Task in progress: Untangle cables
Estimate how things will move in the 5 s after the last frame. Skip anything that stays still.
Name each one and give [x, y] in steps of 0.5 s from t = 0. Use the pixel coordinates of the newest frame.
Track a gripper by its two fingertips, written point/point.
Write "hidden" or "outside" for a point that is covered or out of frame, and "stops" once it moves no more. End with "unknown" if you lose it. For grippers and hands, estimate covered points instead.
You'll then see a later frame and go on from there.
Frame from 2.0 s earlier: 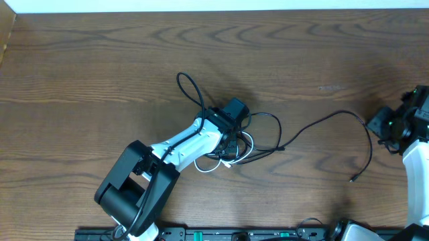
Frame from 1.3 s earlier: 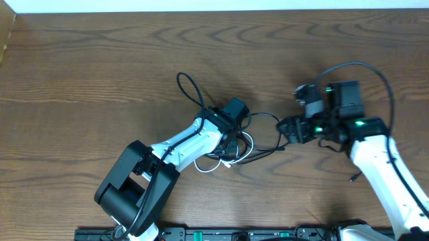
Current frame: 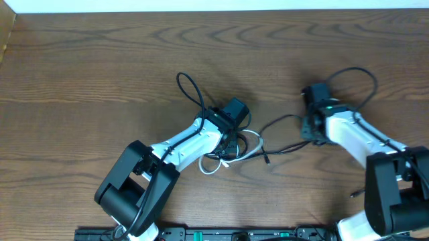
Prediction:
white cable: [232, 155] [229, 155] [231, 150] [245, 138] [248, 141] [253, 143] [248, 133] [243, 126] [248, 120] [260, 115] [255, 125]
black cable: [312, 149] [321, 161] [319, 164] [320, 161] [320, 160] [320, 159] [316, 155] [314, 151] [318, 145] [327, 137] [341, 140]
black cable: [258, 143] [271, 150] [272, 147] [275, 139] [275, 139] [275, 139] [274, 138] [270, 132] [279, 124] [297, 115] [312, 122]
robot's left gripper: [218, 148]/[219, 148] [218, 148]/[219, 148] [219, 142]/[220, 142] [231, 130]/[232, 130] [237, 131]/[238, 131] [240, 133]/[241, 133] [218, 124]/[219, 124] [200, 122]/[201, 121] [200, 122]/[201, 122] [190, 121]/[191, 121] [176, 123]/[177, 123]
robot's right gripper: [315, 133]/[327, 136] [365, 141]/[377, 150] [339, 125]/[355, 136] [300, 113]/[319, 116] [254, 136]/[269, 129] [265, 139]/[265, 139] [285, 139]/[285, 139] [292, 142]/[292, 142] [303, 129]/[303, 129] [345, 119]/[345, 119] [369, 128]/[369, 128]

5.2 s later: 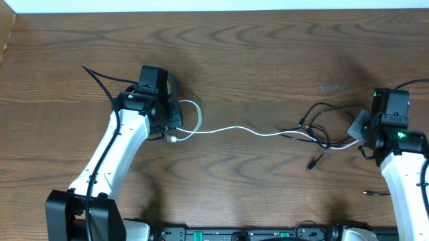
white cable: [251, 131] [238, 126] [209, 109] [202, 100] [212, 119] [218, 133] stops
black cable: [349, 143] [335, 139] [328, 135] [321, 137] [317, 140] [316, 141] [316, 141] [316, 141] [316, 141] [306, 139] [297, 138]
black cable: [320, 126] [302, 123] [293, 115] [286, 117] [285, 125] [286, 128] [286, 128] [287, 128] [288, 128] [278, 125] [269, 122]
robot's left gripper: [171, 122]/[172, 122] [165, 120]/[166, 120] [118, 80]/[120, 79] [108, 78]/[109, 78] [179, 100]/[186, 96] [226, 129]/[237, 128] [254, 138]/[266, 139] [258, 134]/[270, 134] [256, 132]/[269, 131] [253, 133]/[254, 133] [257, 99]/[258, 99]
robot's right gripper: [367, 128]/[367, 128] [316, 111]/[316, 111] [317, 111]/[317, 111] [317, 113]/[318, 113] [297, 116]/[301, 114] [314, 120]/[325, 120] [315, 121]/[327, 121] [316, 122]/[327, 122] [316, 123]/[327, 123] [315, 123]/[327, 123] [301, 124]/[317, 123]

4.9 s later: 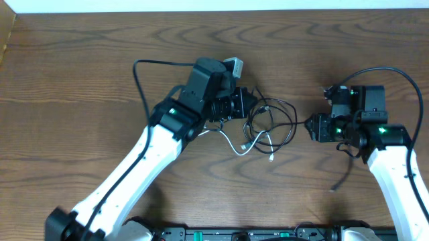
black cable: [298, 137] [290, 141] [288, 141] [287, 142] [291, 136] [293, 124] [295, 113] [295, 100] [291, 94] [284, 98] [274, 104]
black cable: [269, 122] [267, 123] [266, 119] [255, 117] [237, 116] [224, 112] [212, 109] [213, 108] [226, 110] [235, 109] [235, 116]
robot's left gripper: [255, 100]/[256, 100] [259, 99]/[260, 99] [259, 95]/[260, 96] [246, 86]/[247, 87] [161, 80]/[162, 79] [105, 86]/[106, 85] [140, 91]/[141, 90] [195, 106]/[206, 102] [232, 115]/[249, 114] [248, 101]/[264, 103] [232, 102]/[241, 102]
robot's right gripper: [305, 123]/[321, 123] [287, 127]/[301, 126] [272, 133]/[281, 130] [282, 137]/[283, 137] [312, 140]/[312, 140] [330, 140]/[330, 140] [307, 120]/[307, 120] [304, 86]/[304, 86] [302, 84]/[302, 84] [284, 92]/[284, 92] [278, 97]/[278, 97]

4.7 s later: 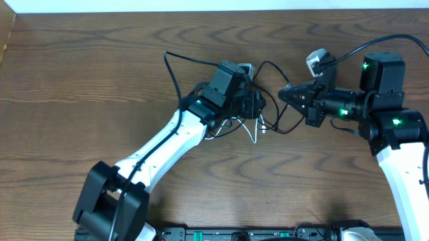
black cable: [282, 100] [269, 107] [283, 101] [295, 101] [315, 106] [348, 127] [360, 127] [355, 129] [348, 135] stops
black cable: [238, 109] [233, 120] [227, 120] [225, 120] [225, 120] [227, 120] stops
robot's left gripper: [248, 101]/[264, 103] [207, 106]/[213, 106] [170, 101]/[172, 100] [201, 84]/[202, 84] [199, 116]/[200, 116] stops
robot's right gripper: [279, 95]/[279, 95] [288, 99]/[288, 99] [346, 104]/[346, 104] [349, 105]/[349, 105] [387, 82]/[387, 82] outside outside [402, 91]/[417, 107] [321, 95]/[340, 103] [277, 103]/[292, 104] [278, 106]/[278, 106]

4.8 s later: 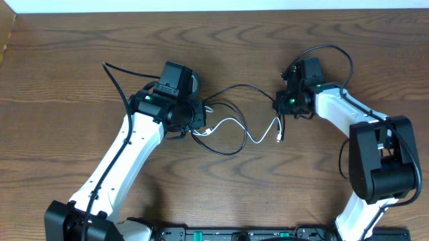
black cable: [345, 134] [346, 136] [348, 139] [349, 141] [349, 141] stops
black cable: [229, 120] [231, 121] [234, 122] [236, 123] [237, 124] stops
robot's right gripper: [275, 106]/[280, 106] [279, 107]/[279, 107] [288, 97]/[288, 97] [295, 124]/[295, 124] [302, 126]/[302, 126] [302, 127]/[302, 127] [302, 127]/[302, 127] [302, 127]/[303, 127] [296, 124]/[309, 125] [288, 125]/[315, 127] [293, 145]/[311, 146]

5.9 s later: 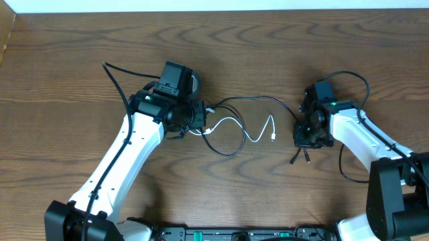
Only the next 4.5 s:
black cable: [350, 144] [351, 145] [357, 148] [387, 155] [405, 151] [405, 145] stops
robot's right gripper: [301, 143]/[302, 143] [302, 144]/[302, 144] [311, 135]/[311, 135] [402, 142]/[404, 144] [365, 120]/[382, 136] [313, 118]/[334, 125] [271, 128]/[290, 128] [249, 125]/[265, 127] [258, 126]/[261, 127] [260, 127]/[261, 127]

